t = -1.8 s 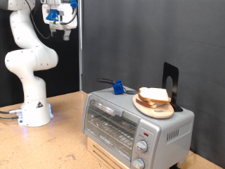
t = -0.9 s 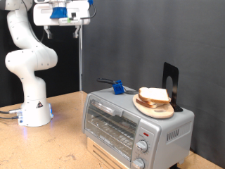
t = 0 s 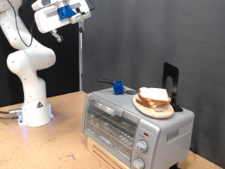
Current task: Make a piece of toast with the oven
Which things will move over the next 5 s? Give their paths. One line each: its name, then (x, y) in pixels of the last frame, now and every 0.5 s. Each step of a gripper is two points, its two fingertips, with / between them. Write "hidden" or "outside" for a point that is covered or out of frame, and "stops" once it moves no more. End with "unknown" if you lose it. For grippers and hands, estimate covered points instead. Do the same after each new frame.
glass toaster oven door with handle: (110, 127) (110, 127) (110, 127) (110, 127) (110, 127) (110, 127) (110, 127) (108, 127) (105, 129) (102, 133) (98, 137)
gripper: (62, 41)/(80, 33) (64, 43)/(83, 33) (70, 58)/(90, 48) (76, 64)/(95, 55) (79, 73)/(98, 63) (85, 90)/(102, 80) (82, 102)/(100, 93) (73, 110)/(92, 101) (65, 113)/(85, 105) (56, 119)/(78, 112) (53, 129)/(77, 123)

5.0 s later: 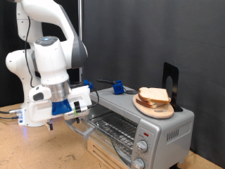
glass toaster oven door with handle: (98, 137) (95, 143) (91, 150) (86, 157) stops
gripper: (53, 129)/(77, 123) (44, 137)/(69, 133) (35, 146)/(60, 143) (35, 158)/(60, 156) (36, 154)/(60, 149) (33, 145)/(56, 140) (33, 132)/(57, 122) (32, 111)/(55, 97) (41, 100)/(62, 84) (64, 80)/(79, 66) (73, 74)/(85, 61)

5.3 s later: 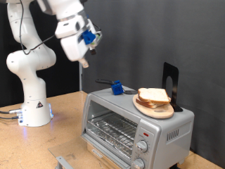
gripper: (88, 65)/(94, 55) (100, 53)/(101, 48) (108, 52)/(105, 49) (109, 48)/(109, 45) (111, 49)/(110, 47) (111, 61)/(110, 58) (113, 72)/(111, 69) (114, 80)/(113, 76) (116, 84)/(114, 80) (116, 89)/(114, 84) (118, 90)/(115, 86)

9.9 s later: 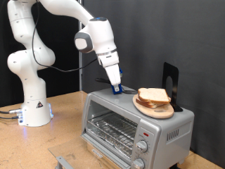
spatula with blue grip block: (119, 87) (120, 86) (121, 81) (119, 74) (108, 69) (91, 69) (89, 70) (92, 79) (98, 88) (106, 90) (110, 90)
gripper: (117, 90)/(115, 87) (117, 90)/(116, 87) (118, 82)/(117, 79) (118, 77)/(119, 75) (102, 73)/(106, 71) (83, 73)/(88, 69) (79, 74)/(84, 70) (77, 82)/(83, 77) (87, 90)/(93, 85) (97, 92)/(102, 88) (101, 93)/(106, 89)

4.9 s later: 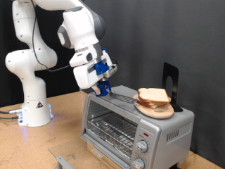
spatula with blue grip block: (110, 91) (112, 89) (114, 87) (114, 86) (117, 86) (119, 88) (122, 87) (125, 86) (128, 86) (133, 88) (136, 89)
slice of white bread: (153, 96) (154, 95) (154, 95) (154, 95) (157, 95) (157, 96) stops
gripper: (100, 93)/(106, 88) (103, 93)/(108, 88) (104, 89)/(109, 84) (105, 88)/(110, 83) (108, 88)/(113, 84) (110, 91)/(115, 86) (114, 90)/(118, 85) (118, 88)/(121, 83) (120, 89)/(124, 84) (125, 91)/(128, 86) (129, 91)/(133, 87)

